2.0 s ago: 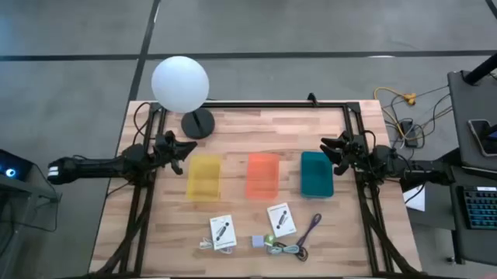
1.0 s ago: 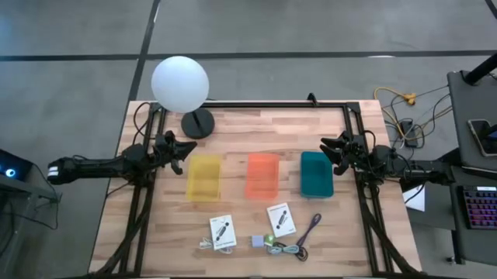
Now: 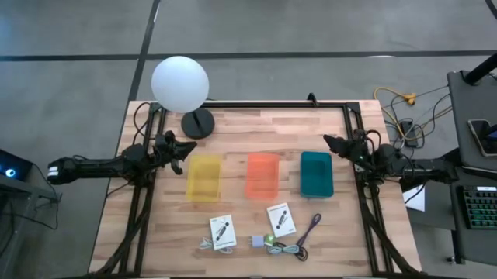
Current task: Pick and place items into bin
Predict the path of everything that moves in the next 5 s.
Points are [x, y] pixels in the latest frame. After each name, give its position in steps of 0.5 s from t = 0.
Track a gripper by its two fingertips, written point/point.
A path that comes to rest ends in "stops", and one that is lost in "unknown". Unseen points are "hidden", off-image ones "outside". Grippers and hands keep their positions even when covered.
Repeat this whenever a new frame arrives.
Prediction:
robot's left gripper: [198, 145]/[198, 145] [189, 134]/[189, 134] [202, 173]/[202, 173] [195, 198]/[195, 198] [198, 229]/[198, 229] [197, 234]/[197, 234] [202, 235]/[203, 235] [203, 232]/[207, 231] [202, 233]/[205, 232] [202, 232]/[207, 232] [208, 236]/[213, 236]
robot's right gripper: [326, 137]/[323, 136] [285, 175]/[287, 174] [261, 211]/[266, 208] [265, 226]/[267, 219] [251, 238]/[249, 230] [236, 241]/[236, 232] [231, 233]/[234, 228] [230, 237]/[237, 228] [230, 236]/[235, 229] [231, 232]/[232, 231] [230, 234]/[231, 232]

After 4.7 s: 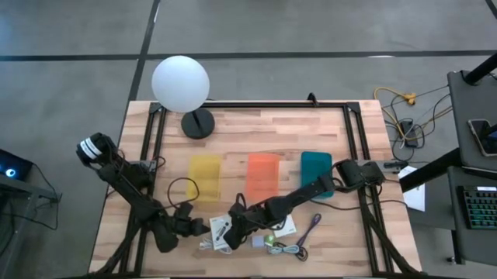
white product box: [222, 232] [223, 232] [224, 234] [225, 236] [240, 222] [259, 188] [254, 177] [252, 168] [260, 167] [262, 170] [265, 170]
robot's left gripper: [205, 231]/[210, 231] [212, 234]/[216, 233] [216, 229]/[220, 229] [222, 235]/[222, 235] [239, 219]/[240, 219] [256, 182]/[257, 183] [252, 176]/[252, 177] [251, 164]/[251, 165] [258, 166]/[257, 168] [262, 167]/[261, 168] [264, 167]/[263, 168]
robot's right gripper: [229, 233]/[231, 232] [231, 235]/[232, 233] [233, 236]/[234, 234] [230, 237]/[232, 235] [258, 196]/[260, 194] [293, 172]/[296, 171] [294, 170]/[297, 170] [271, 176]/[277, 167] [269, 178]/[277, 166] [261, 177]/[269, 165] [265, 173]/[272, 164]

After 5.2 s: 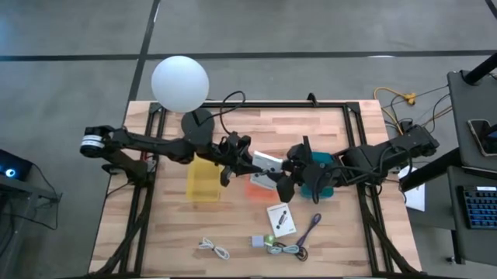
white product box: [266, 170] [266, 167] [273, 164] [308, 162] [317, 175] [315, 175] [315, 176] stops
robot's left gripper: [263, 166]/[262, 168] [263, 161]/[263, 162] [263, 158]/[262, 161] [254, 165]/[255, 175] [254, 168]/[255, 177] [260, 167]/[260, 176] [260, 165]/[260, 174] [260, 169]/[260, 178] [259, 170]/[259, 179] [256, 186]/[256, 191] [257, 200]/[257, 201]
robot's right gripper: [267, 174]/[273, 166] [272, 170]/[273, 169] [280, 168]/[280, 167] [312, 171]/[313, 171] [321, 178]/[321, 178] [317, 178]/[317, 178] [318, 172]/[325, 173] [320, 181]/[326, 178] [298, 187]/[302, 180] [295, 223]/[298, 220] [291, 222]/[291, 222]

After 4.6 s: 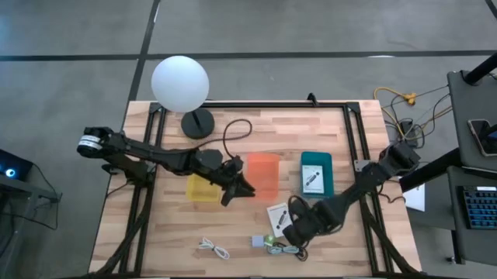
white product box: [281, 220] [281, 220] [281, 220] [279, 220] [276, 221] [272, 222] [271, 222] [269, 223] [268, 222] [273, 222] [275, 219]
purple charger: [258, 241] [258, 241] [258, 241] [256, 241] [253, 242] [250, 243] stops
green charger: [269, 240] [269, 240] [269, 240] [267, 241] [264, 242] [262, 243] [261, 243] [260, 245] stops
robot's left gripper: [255, 192]/[255, 194] [257, 205]/[257, 205] [259, 223]/[259, 223] [268, 227]/[268, 227] [267, 225]/[267, 225] [263, 223]/[263, 223] [258, 225]/[258, 225] [258, 224]/[258, 224] [261, 224]/[261, 224] stops
robot's right gripper: [296, 227]/[299, 225] [290, 223]/[290, 223] [293, 224]/[293, 224] [297, 222]/[297, 222] [286, 225]/[286, 225] [283, 222]/[283, 222] [283, 221]/[283, 221] [279, 221]/[279, 221] [264, 219]/[264, 219] [268, 221]/[268, 221] [297, 225]/[301, 222]

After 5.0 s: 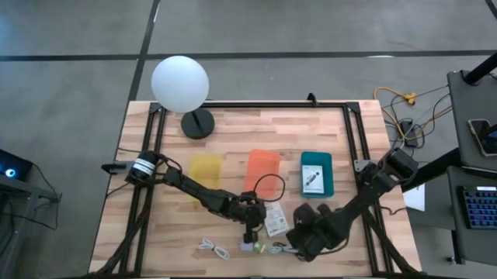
white product box: [275, 219] [273, 219] [272, 219] [271, 219] [271, 219] [269, 222] hidden hidden hidden [268, 218] [285, 216]
robot's left gripper: [264, 222]/[264, 222] [262, 223]/[262, 223] [259, 223]/[259, 223] [260, 224]/[260, 224] [261, 222]/[261, 222] [259, 224]/[259, 224] [261, 222]/[261, 222] [261, 223]/[261, 223] [261, 223]/[261, 223] [263, 220]/[263, 220] [258, 207]/[258, 207]
robot's right gripper: [297, 225]/[301, 222] [287, 223]/[290, 221] [292, 224]/[295, 222] [290, 214]/[293, 213] [284, 220]/[287, 218] [278, 223]/[280, 221] [266, 220]/[268, 217] [265, 222]/[267, 219] [263, 224]/[270, 219] [266, 227]/[271, 224] [284, 227]/[285, 227]

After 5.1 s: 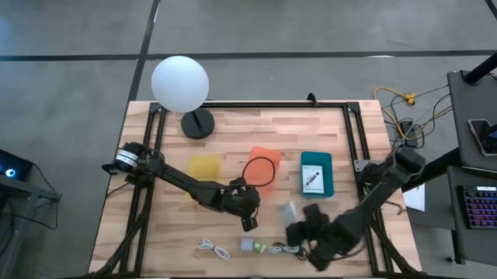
white product box: [290, 215] [320, 175] [314, 172] [312, 173] [310, 173] [312, 178] stops
robot's left gripper: [259, 204]/[259, 204] [260, 201]/[260, 201] [260, 202]/[260, 202] [261, 200]/[261, 200] [262, 199]/[262, 199] [264, 199]/[264, 199] [263, 200]/[263, 200] [258, 209]/[258, 209] [228, 214]/[228, 220] [227, 216]/[226, 224] [228, 217]/[227, 224]
robot's right gripper: [290, 224]/[291, 224] [320, 184]/[322, 184] [314, 178]/[315, 178] [306, 178]/[308, 179] [307, 180]/[308, 180] [310, 185]/[318, 186] [312, 195]/[318, 187] [291, 250]/[291, 239] [264, 258]/[266, 247] [253, 254]/[259, 237] [257, 255]/[261, 241]

